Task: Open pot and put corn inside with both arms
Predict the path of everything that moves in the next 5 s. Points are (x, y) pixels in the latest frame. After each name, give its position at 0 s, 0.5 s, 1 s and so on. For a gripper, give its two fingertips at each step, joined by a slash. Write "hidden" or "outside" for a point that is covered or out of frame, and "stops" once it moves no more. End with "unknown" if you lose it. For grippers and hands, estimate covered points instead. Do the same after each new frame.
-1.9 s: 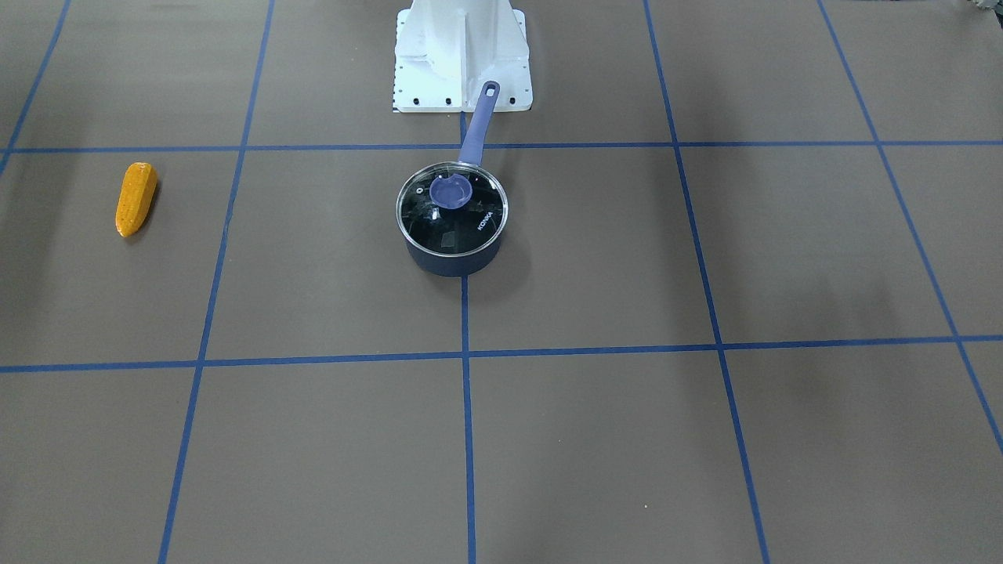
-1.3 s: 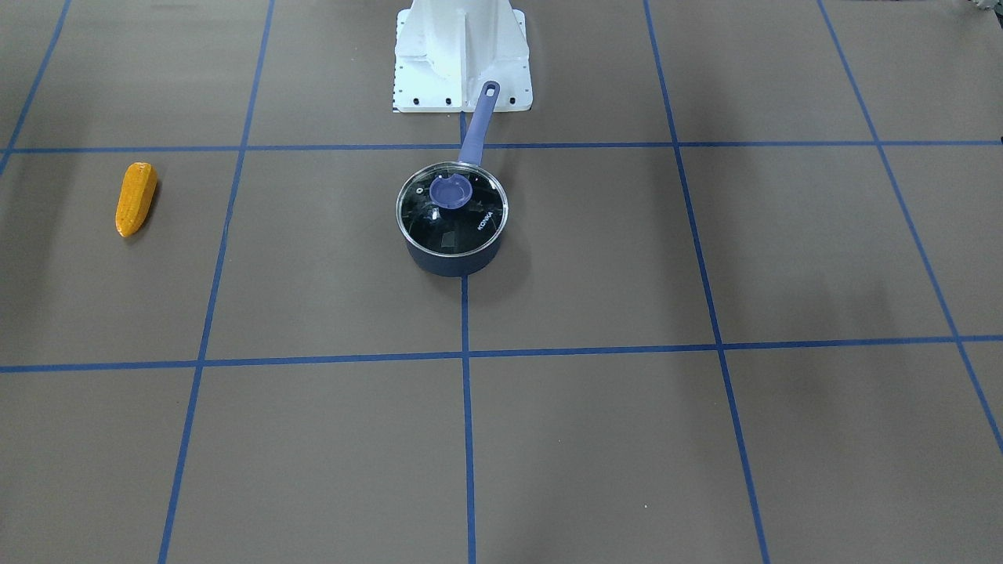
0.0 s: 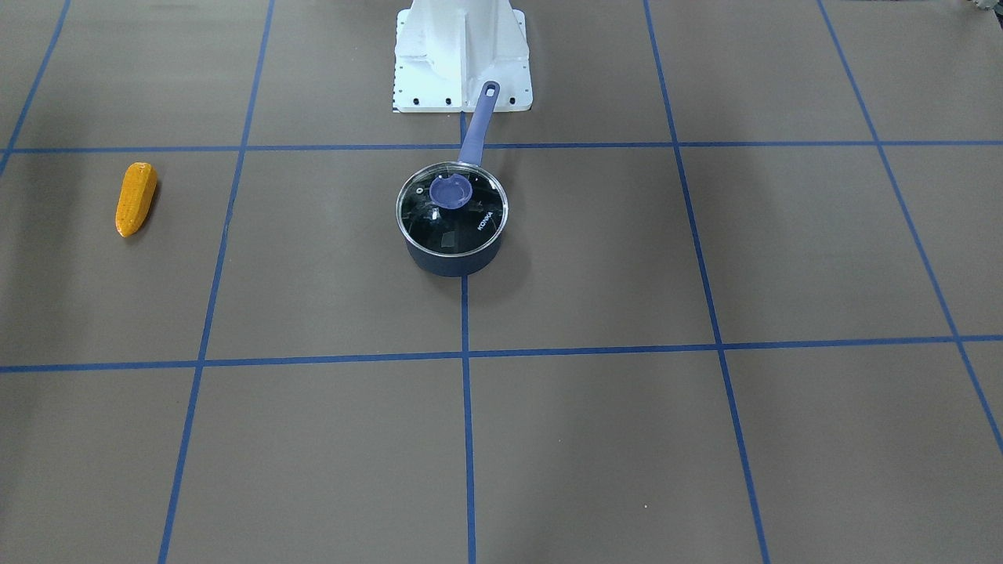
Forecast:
glass lid with blue knob: (451, 207) (451, 207) (451, 207) (451, 207) (451, 207) (451, 207) (455, 205) (466, 200) (476, 196) (562, 201) (683, 211)
robot's left gripper: outside (922, 207)/(855, 194) (695, 203)/(632, 197) (548, 189)/(487, 193) (485, 197)/(427, 208) (474, 186)/(418, 196) (477, 189)/(428, 198) (473, 190)/(431, 197) (475, 175)/(433, 179) (607, 192)/(564, 189) (766, 213)/(724, 202)

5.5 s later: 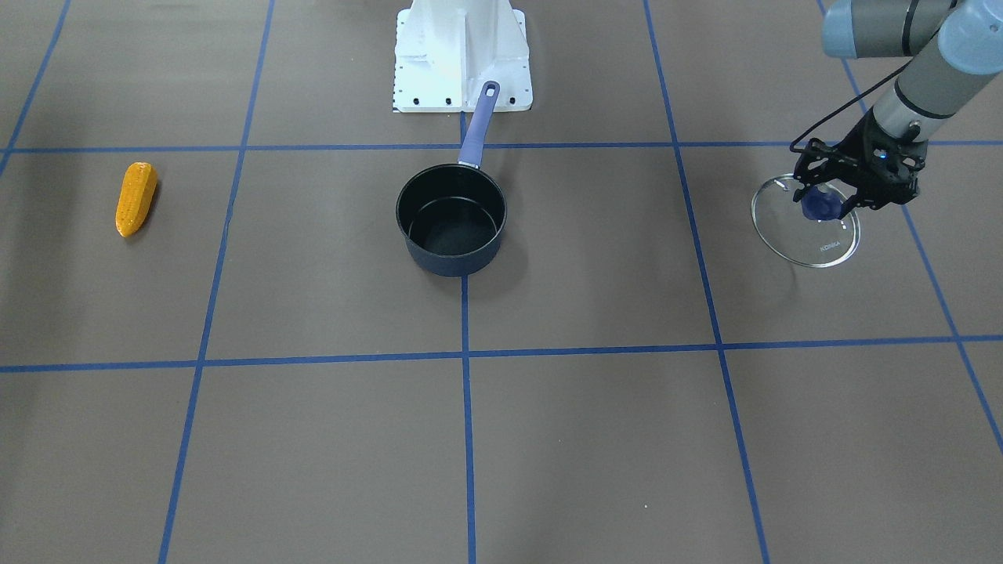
glass lid with blue knob: (806, 221) (806, 231) (807, 242) stops
robot's left gripper: (836, 215)/(798, 200) (841, 236)/(805, 221) (841, 242)/(805, 228) (845, 247)/(794, 226) (940, 249)/(880, 227) outside outside stops
robot's right gripper: outside outside outside outside outside outside (26, 204)/outside (113, 198)/(54, 198) (168, 192)/(115, 192) (166, 195)/(134, 196) (170, 194)/(146, 195)

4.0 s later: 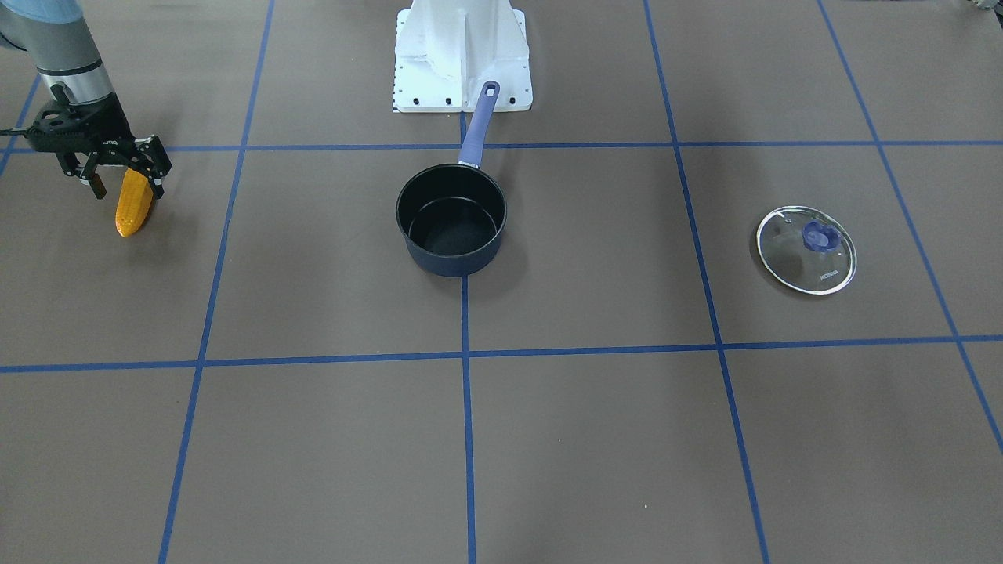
yellow corn cob: (136, 199) (140, 207) (145, 214) (182, 219) (291, 218) (400, 218) (451, 218) (458, 223) (461, 223) stops
robot's right gripper: (169, 192)/(116, 192) (166, 196)/(135, 196) (170, 194)/(146, 196) (198, 219)/(174, 222) (295, 237)/(269, 240) (421, 212)/(395, 213) (475, 199)/(438, 200) (473, 208)/(415, 213) (347, 272)/(277, 286) (92, 297)/(10, 319) outside

